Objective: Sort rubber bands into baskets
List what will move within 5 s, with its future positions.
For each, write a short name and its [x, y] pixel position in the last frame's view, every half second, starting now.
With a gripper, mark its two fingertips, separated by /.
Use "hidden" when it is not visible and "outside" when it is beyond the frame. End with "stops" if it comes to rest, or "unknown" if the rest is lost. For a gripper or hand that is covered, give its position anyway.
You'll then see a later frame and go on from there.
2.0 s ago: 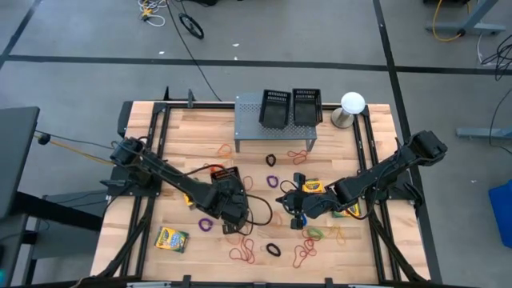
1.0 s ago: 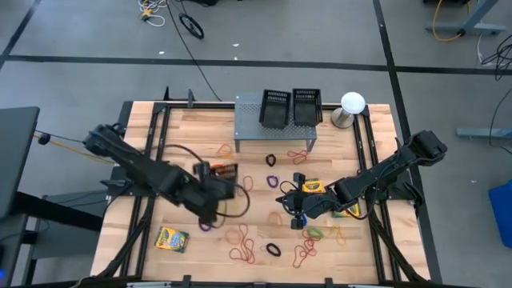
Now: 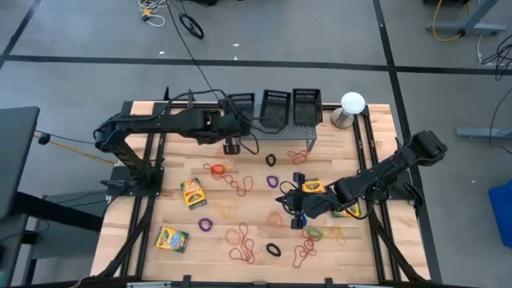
robot's left gripper: [241, 122]/[241, 122] [244, 121]/[244, 121] [248, 127]/[248, 128] [244, 123]/[244, 124] [248, 122]/[249, 126] [246, 114]/[247, 121] [232, 103]/[236, 108] [234, 110]/[238, 113] [234, 111]/[237, 113] [232, 101]/[238, 107] [234, 99]/[239, 103]

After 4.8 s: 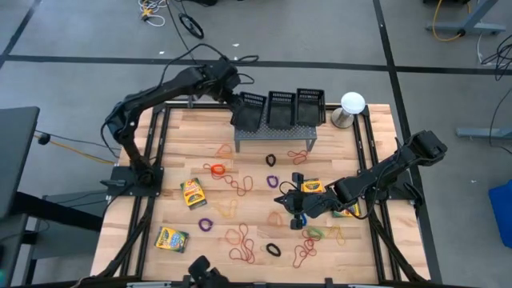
robot's left gripper: [233, 97]/[239, 102] [236, 101]/[237, 101] [238, 98]/[238, 98] [239, 99]/[240, 99] [235, 98]/[239, 98] [223, 96]/[228, 98] [230, 106]/[232, 108] [233, 121]/[234, 122] [236, 127]/[237, 128] [236, 127]/[236, 129] [236, 116]/[237, 117]
robot's right gripper: [275, 200]/[275, 200] [275, 200]/[275, 200] [275, 201]/[275, 200] [275, 203]/[275, 203] [275, 206]/[275, 206] [275, 206]/[275, 205] [300, 138]/[300, 138] [305, 99]/[306, 99] [300, 104]/[300, 104] [295, 103]/[295, 103] [296, 109]/[296, 109]

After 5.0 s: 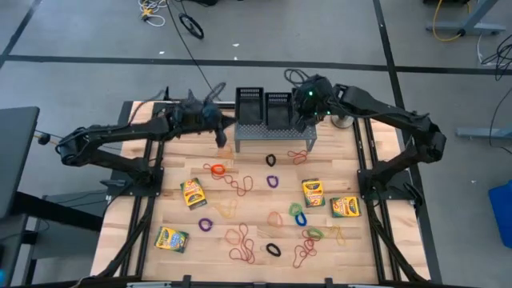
robot's left gripper: [236, 116]/[237, 117] [250, 110]/[251, 110] [252, 119]/[252, 119] [250, 112]/[250, 113] [252, 120]/[252, 120] [251, 117]/[251, 117] [251, 121]/[251, 121] [249, 118]/[249, 118] [234, 145]/[234, 146] [225, 157]/[225, 158] [225, 157]/[225, 157]
robot's right gripper: [296, 109]/[296, 109] [292, 111]/[292, 111] [292, 111]/[292, 111] [291, 112]/[291, 112] [291, 112]/[291, 112] [291, 112]/[291, 112] [291, 112]/[291, 112] [292, 119]/[292, 119] [289, 154]/[289, 153] [282, 190]/[283, 188] [283, 209]/[283, 201]

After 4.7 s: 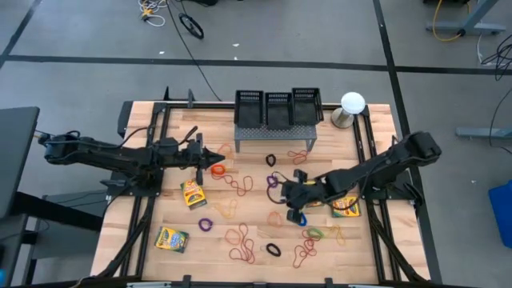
robot's right gripper: [280, 201]/[281, 195] [284, 214]/[284, 205] [293, 217]/[293, 209] [295, 215]/[295, 212] [286, 213]/[286, 212] [283, 196]/[283, 195] [279, 161]/[279, 159] [295, 107]/[295, 106] [304, 105]/[306, 102] [302, 105]/[306, 100] [289, 108]/[290, 108]

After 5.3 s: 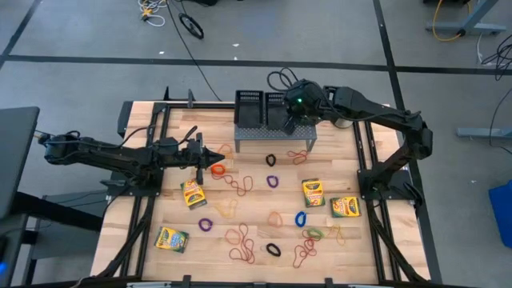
red rubber band: [242, 186] [242, 186] [242, 186] [242, 186] [242, 186] hidden hidden hidden hidden [269, 190] [267, 189]
robot's left gripper: [225, 157]/[225, 157] [225, 157]/[225, 157] [225, 157]/[225, 157] [225, 154]/[225, 154] [230, 160]/[230, 160] [236, 185]/[236, 187] [242, 184]/[243, 194] [239, 193]/[239, 196] [248, 192]/[248, 192] [264, 190]/[264, 190] [269, 193]/[269, 193]
robot's right gripper: [286, 108]/[286, 108] [270, 144]/[270, 143] [270, 171]/[270, 171] [276, 178]/[276, 177] [282, 181]/[282, 180] [283, 183]/[283, 183] [283, 180]/[283, 179] [283, 180]/[283, 180] [284, 187]/[284, 187] [286, 194]/[286, 192] [281, 197]/[281, 186]

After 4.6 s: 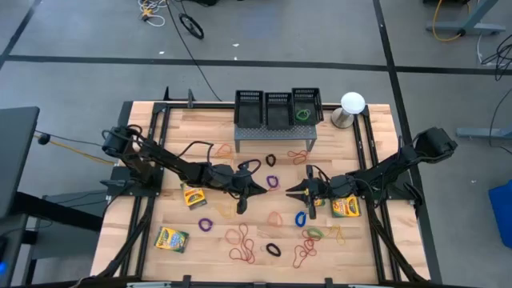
red rubber band: [269, 190] [266, 189] [263, 189] [261, 188] [268, 137] [277, 105] [276, 111] stops
robot's left gripper: [266, 191]/[266, 191] [269, 193]/[269, 193] [267, 194]/[267, 195] [247, 178]/[246, 185] [224, 158]/[224, 165] [224, 157]/[224, 164] [224, 157]/[224, 163] [224, 156]/[224, 163] [224, 157]/[224, 163] [225, 165]/[225, 166] [234, 182]/[234, 182]
robot's right gripper: [286, 194]/[286, 190] [276, 198]/[277, 187] [265, 195]/[265, 192] [263, 189]/[263, 188] [262, 136]/[262, 136] [276, 99]/[276, 99] [275, 100]/[275, 100] [269, 100]/[276, 94] [271, 134]/[271, 134] [276, 169]/[276, 168] [278, 175]/[278, 174]

